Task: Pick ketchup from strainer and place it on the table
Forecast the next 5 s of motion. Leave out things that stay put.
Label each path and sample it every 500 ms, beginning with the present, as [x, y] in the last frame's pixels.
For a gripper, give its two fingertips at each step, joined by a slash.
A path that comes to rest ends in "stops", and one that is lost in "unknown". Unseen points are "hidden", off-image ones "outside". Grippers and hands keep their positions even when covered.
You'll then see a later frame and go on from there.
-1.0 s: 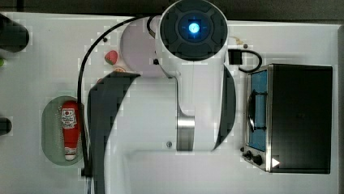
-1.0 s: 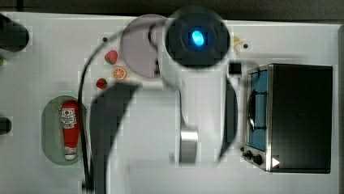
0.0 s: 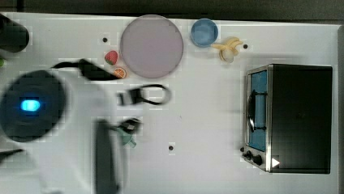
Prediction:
red ketchup bottle: hidden [71, 128] [71, 128] [72, 128] [73, 126] [72, 125] [62, 127] [66, 118] [84, 98] hidden hidden
gripper: [130, 121]/[98, 104] [68, 129]/[35, 123] [52, 132]/[21, 132] [73, 134]/[48, 133] [82, 134]/[59, 134] [75, 129]/[59, 128] [67, 137]/[51, 135] [50, 140]/[31, 138] [76, 114]/[55, 112] [151, 83]/[130, 80] [210, 92]/[192, 86]

